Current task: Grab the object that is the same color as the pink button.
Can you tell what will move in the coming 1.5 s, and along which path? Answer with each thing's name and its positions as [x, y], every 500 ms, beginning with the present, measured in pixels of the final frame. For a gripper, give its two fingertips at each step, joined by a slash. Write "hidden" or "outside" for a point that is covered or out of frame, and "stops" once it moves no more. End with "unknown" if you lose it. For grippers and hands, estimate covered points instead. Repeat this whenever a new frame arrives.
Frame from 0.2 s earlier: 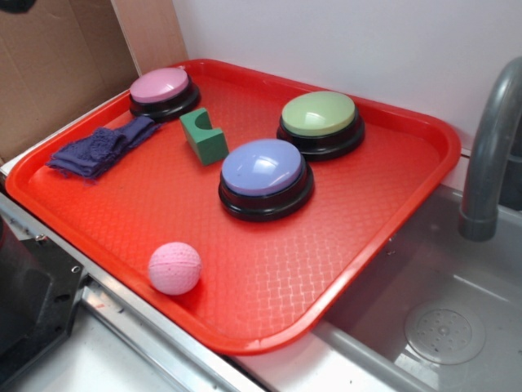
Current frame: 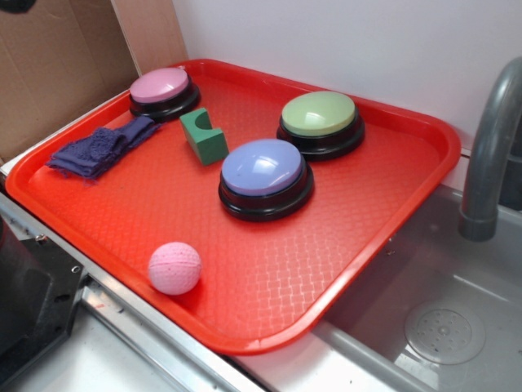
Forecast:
robot's right gripper: outside/[26, 5] [36, 43]/[74, 56] [138, 154]/[186, 174] [175, 248]/[226, 275]

